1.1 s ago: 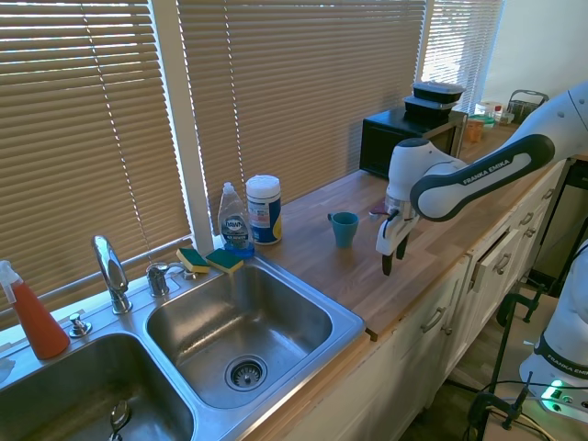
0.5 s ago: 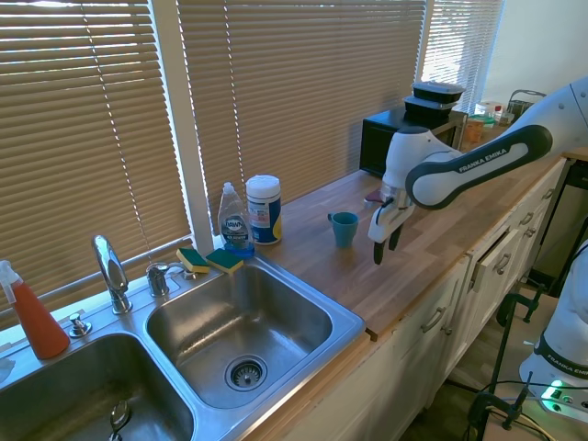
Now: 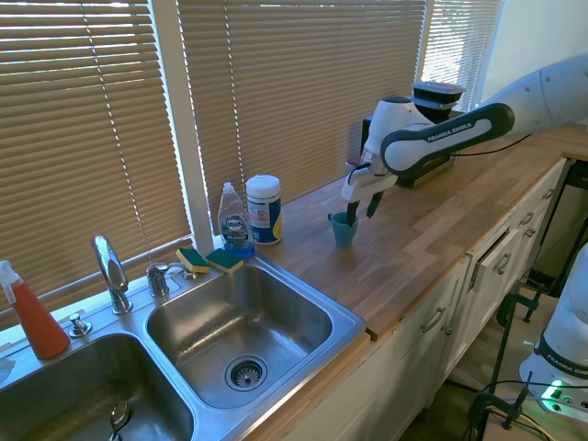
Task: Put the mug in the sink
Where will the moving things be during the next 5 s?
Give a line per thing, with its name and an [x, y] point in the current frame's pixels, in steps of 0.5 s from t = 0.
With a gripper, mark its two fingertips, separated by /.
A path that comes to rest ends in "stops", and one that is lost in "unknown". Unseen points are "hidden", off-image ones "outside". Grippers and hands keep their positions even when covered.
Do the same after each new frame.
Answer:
teal mug: [344, 230] [344, 230] [344, 230] [344, 230] [344, 230] [344, 228] [341, 221] [324, 233] [283, 256] [250, 300] [255, 325]
gripper: [367, 216]/[349, 224] [349, 220]/[329, 227] [345, 231]/[326, 239] [345, 233]/[330, 239] [341, 235]/[334, 237] [335, 235]/[335, 235] [332, 225]/[332, 225] [315, 237]/[314, 238] [276, 261]/[276, 261] [242, 307]/[241, 307] [247, 337]/[247, 337]

